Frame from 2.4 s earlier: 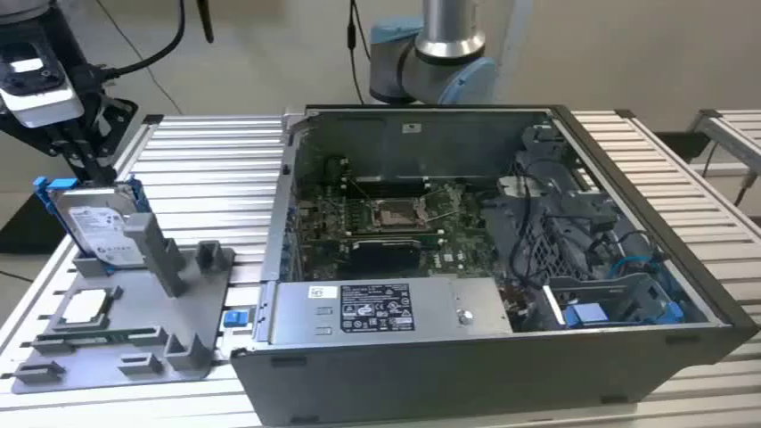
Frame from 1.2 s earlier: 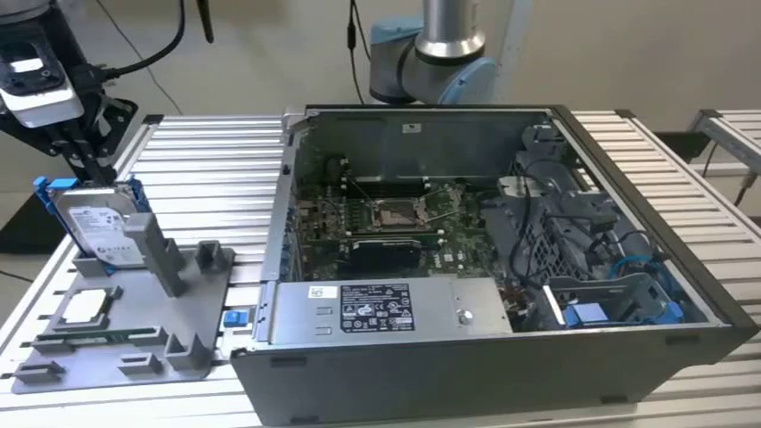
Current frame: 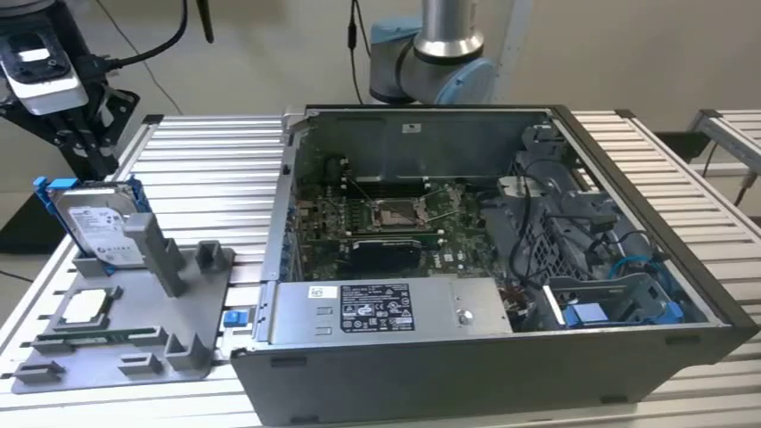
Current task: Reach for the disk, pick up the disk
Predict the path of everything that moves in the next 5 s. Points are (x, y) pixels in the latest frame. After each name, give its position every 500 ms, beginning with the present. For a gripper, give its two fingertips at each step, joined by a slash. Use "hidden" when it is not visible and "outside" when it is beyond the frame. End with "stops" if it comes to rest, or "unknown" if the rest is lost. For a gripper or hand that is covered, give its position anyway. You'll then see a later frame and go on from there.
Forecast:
black robot gripper: (95, 181)/(103, 180) (89, 178)/(97, 176) (75, 173)/(83, 172) (57, 168)/(65, 166) (55, 168)/(64, 166) (54, 168)/(62, 166) stops

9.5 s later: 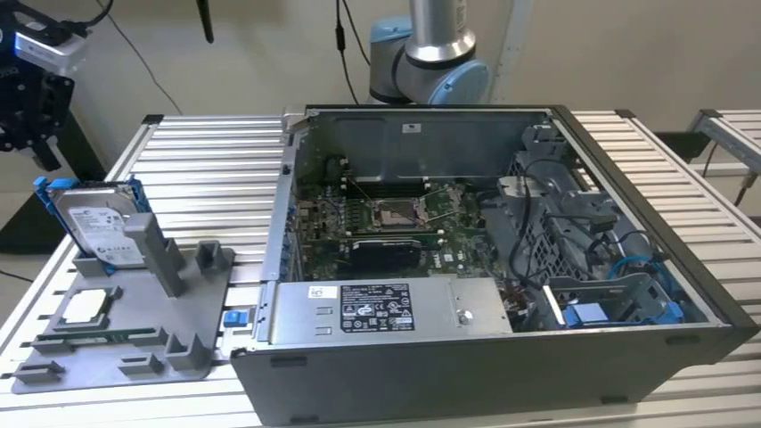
black robot gripper: (49, 170)/(57, 166) (49, 170)/(57, 166) (49, 170)/(56, 166) (49, 170)/(56, 166) (50, 170)/(56, 166) (49, 170)/(56, 166) (49, 170)/(56, 166) (47, 172)/(57, 163) (43, 180)/(63, 160) (44, 187)/(68, 160) (49, 193)/(73, 166)

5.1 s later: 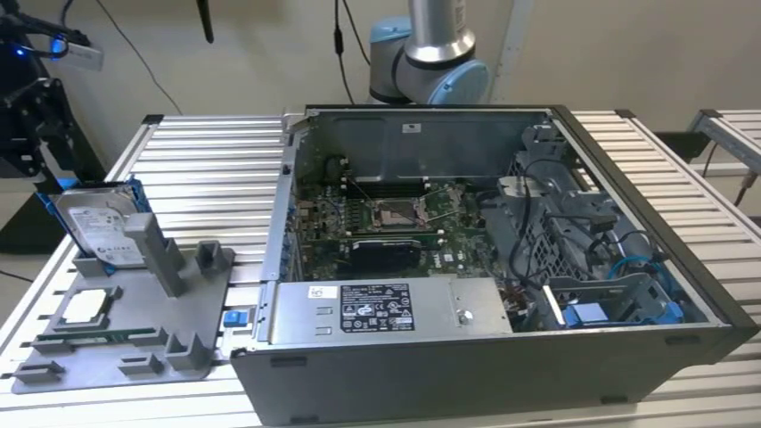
black robot gripper: (50, 194)/(74, 168) (55, 199)/(78, 174) (60, 204)/(82, 179) (63, 210)/(86, 184) (67, 216)/(89, 189) (71, 220)/(92, 194) (75, 225)/(96, 199) (78, 229)/(98, 202) stops

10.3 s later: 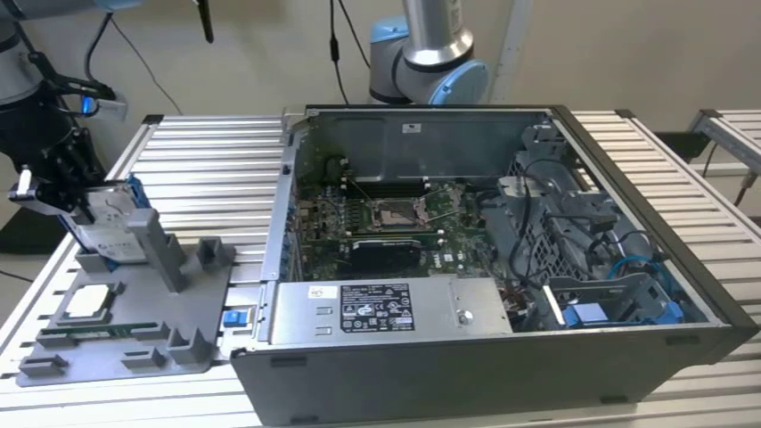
hard disk in blue caddy: (106, 221) (104, 218) (102, 215) (101, 212) (99, 209) (97, 205) (95, 202) (93, 199) (91, 194) (89, 191) (88, 188)
black robot gripper: (86, 224)/(94, 212) (83, 220)/(91, 208) (80, 217)/(89, 205) (78, 214)/(86, 202) (75, 210)/(84, 198) (73, 206)/(81, 194) (70, 202)/(78, 190) (67, 197)/(75, 185) (64, 193)/(72, 181) (61, 189)/(70, 177) (58, 185)/(68, 174)

